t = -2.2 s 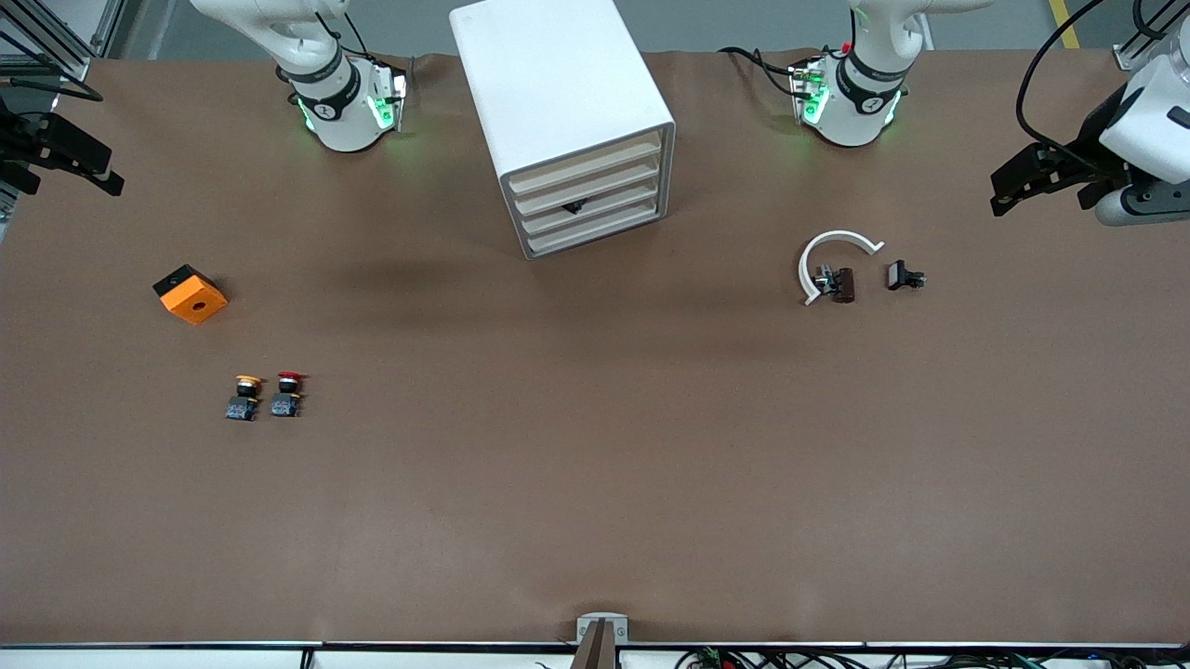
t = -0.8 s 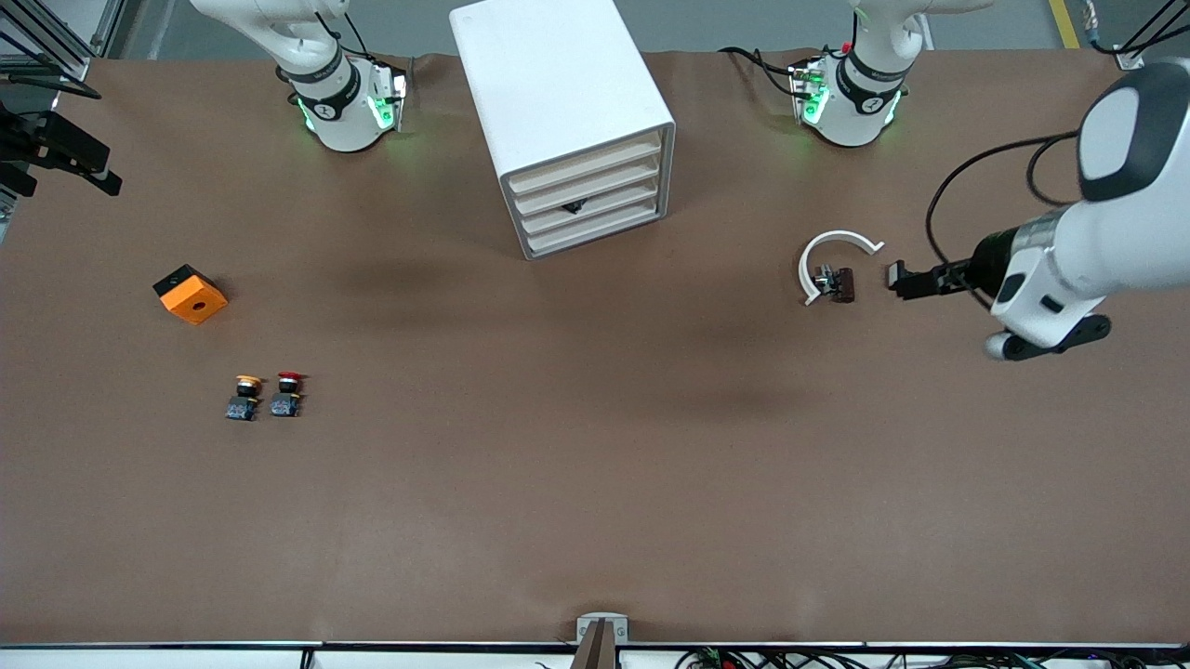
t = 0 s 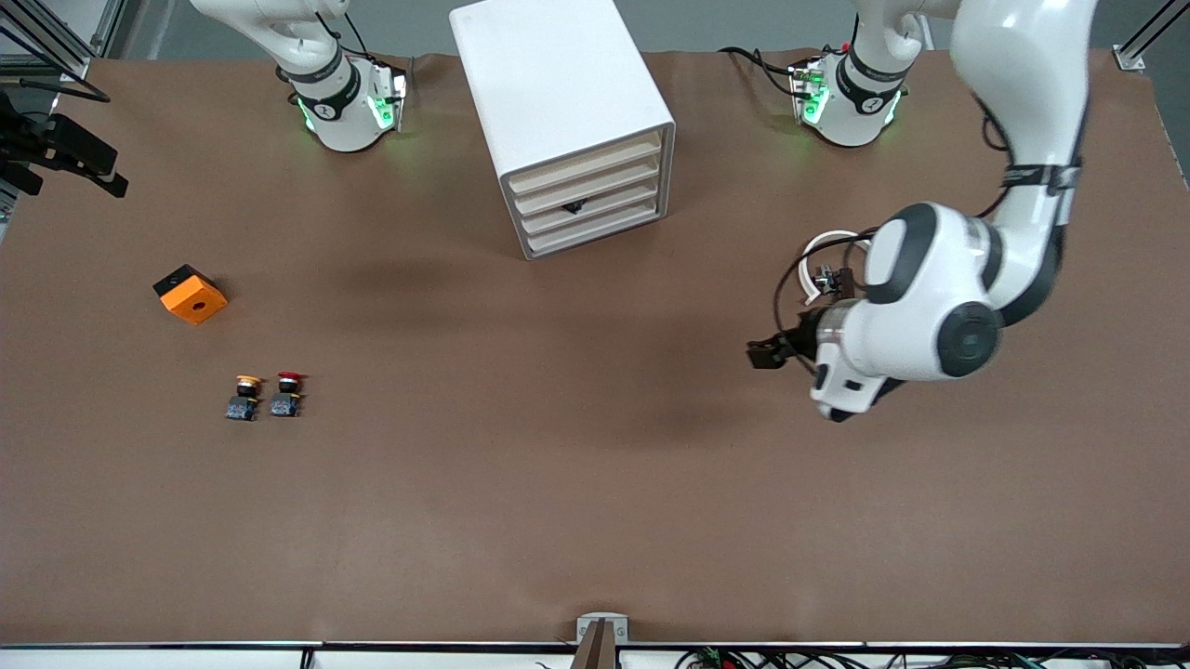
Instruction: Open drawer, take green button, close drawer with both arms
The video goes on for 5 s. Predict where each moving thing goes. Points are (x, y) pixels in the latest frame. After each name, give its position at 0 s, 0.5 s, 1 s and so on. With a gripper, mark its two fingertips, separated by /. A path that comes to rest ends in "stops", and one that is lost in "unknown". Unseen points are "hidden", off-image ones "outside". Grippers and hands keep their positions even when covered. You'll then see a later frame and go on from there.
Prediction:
white drawer: (571, 169) (571, 169) (571, 169) (571, 169) (571, 169) (571, 169) (571, 169) (571, 169) (571, 170) (577, 181) (588, 204)
green push button: (578, 201) (578, 201) (578, 201) (578, 201) (578, 201) (578, 201) (578, 201) (578, 201) (579, 202) (585, 212) (596, 234)
robot's left gripper: (753, 348)/(800, 320) (683, 336)/(718, 298) (645, 321)/(665, 275) (621, 303)/(624, 258) (616, 271)/(618, 231) (608, 250)/(607, 222) (606, 222)/(605, 204) (605, 212)/(604, 203) (605, 209)/(604, 204) (610, 225)/(610, 220) (621, 254)/(621, 249)

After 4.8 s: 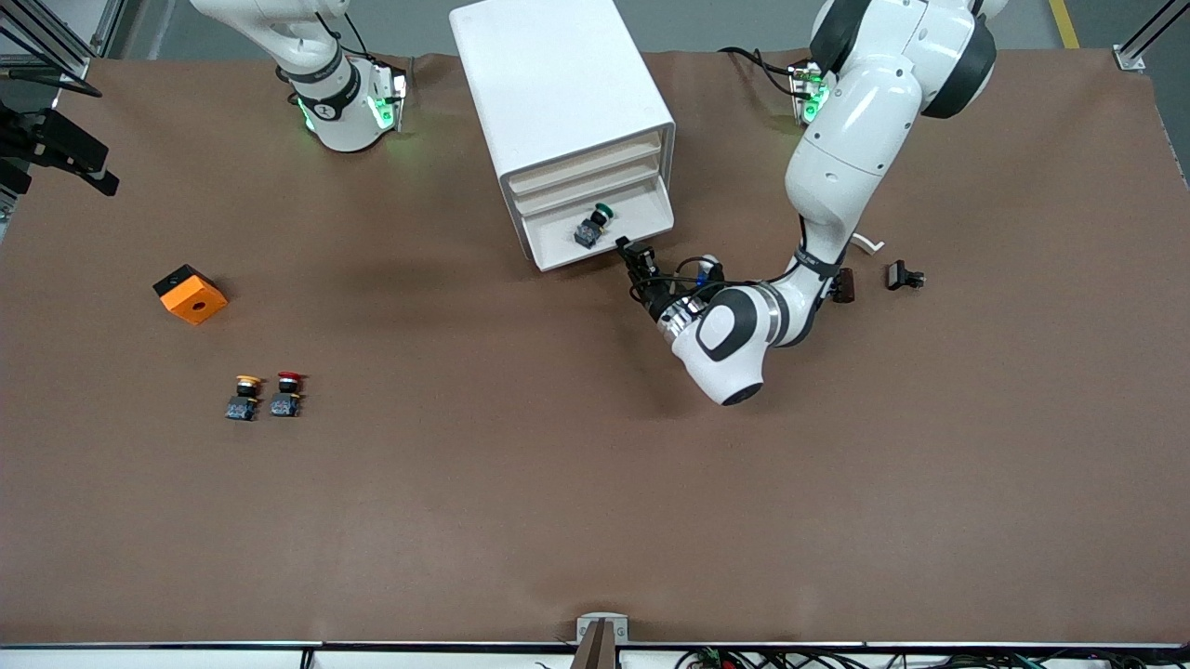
white drawer: (584, 195) (594, 217) (603, 237) stops
green push button: (593, 225) (601, 249) (610, 268) stops
robot's left gripper: (619, 245)/(619, 240) (627, 267)/(627, 262) (638, 291)/(638, 285) (643, 323)/(642, 292) (686, 369)/(690, 322) (756, 382)/(768, 328) (831, 385)/(865, 333) (863, 389)/(910, 344) (870, 392)/(923, 354) stops
robot's right gripper: (30, 187)/(112, 189) (38, 190)/(119, 192) (73, 238)/(148, 237) (105, 272)/(175, 270) (171, 267)/(235, 286) (376, 250)/(433, 277) (511, 248)/(560, 276) (564, 259)/(608, 285) (574, 269)/(619, 292) (578, 274)/(621, 296) (583, 278)/(616, 295)

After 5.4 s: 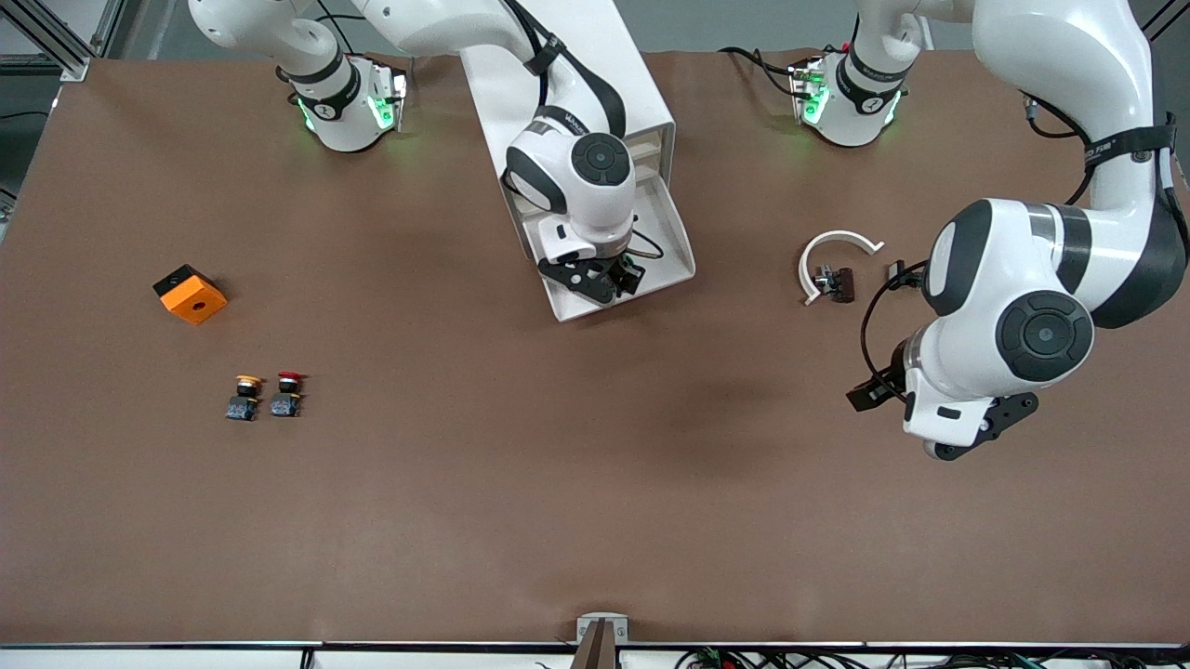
white drawer: (604, 242) (604, 242) (604, 242) (604, 242) (604, 242) (604, 242) (604, 242) (604, 242) (599, 231) (587, 201) (574, 175)
green push button: (612, 275) (612, 275) (610, 276) (589, 289) (480, 337) (379, 369) (339, 386) (325, 392) stops
robot's left gripper: (862, 393)/(915, 360) (860, 393)/(914, 360) (860, 392)/(914, 359) (840, 387)/(894, 356) (766, 391)/(817, 368) (702, 368)/(751, 354) (671, 347)/(718, 337) (645, 325)/(692, 315) (628, 298)/(675, 289) (604, 266)/(649, 258) (591, 235)/(635, 226)
robot's right gripper: (585, 276)/(618, 292) (588, 276)/(617, 289) (593, 280)/(612, 289) (571, 295)/(592, 305) (460, 351)/(484, 359) (348, 395)/(373, 397) (308, 408)/(330, 408) (311, 407)/(333, 407) (312, 406)/(333, 407) (315, 407)/(338, 407) (275, 398)/(327, 398)

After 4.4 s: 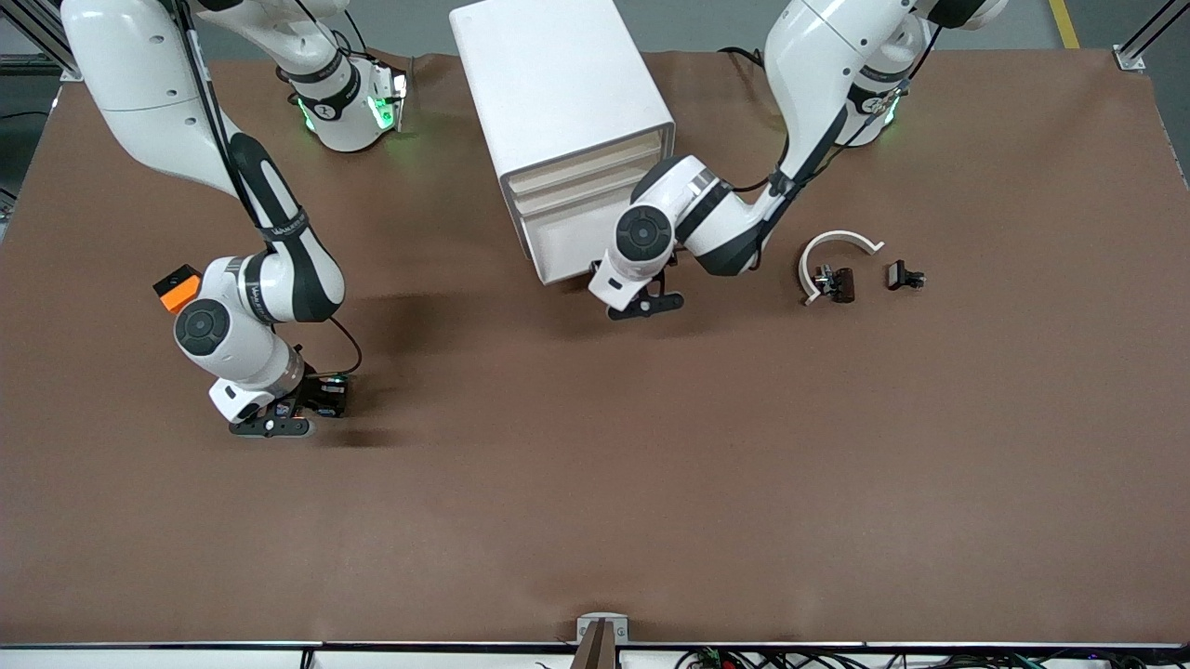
white drawer: (589, 206) (574, 176) stops
robot's left gripper: (607, 273)/(653, 264) (592, 238)/(637, 230) (586, 227)/(630, 216) (584, 227)/(628, 216) (622, 311)/(666, 292) (705, 358)/(754, 333) (834, 367)/(896, 347) (946, 332)/(1019, 320) (972, 258)/(1046, 251) (982, 209)/(1058, 206) (983, 199)/(1060, 196)
robot's right gripper: (317, 407)/(337, 407) (286, 401)/(335, 401) (206, 371)/(267, 372) (115, 345)/(184, 346) (38, 335)/(114, 340) (2, 288)/(83, 293) outside/(48, 230) outside/(72, 216) (5, 195)/(85, 199) (13, 203)/(92, 206) (18, 212)/(97, 215)

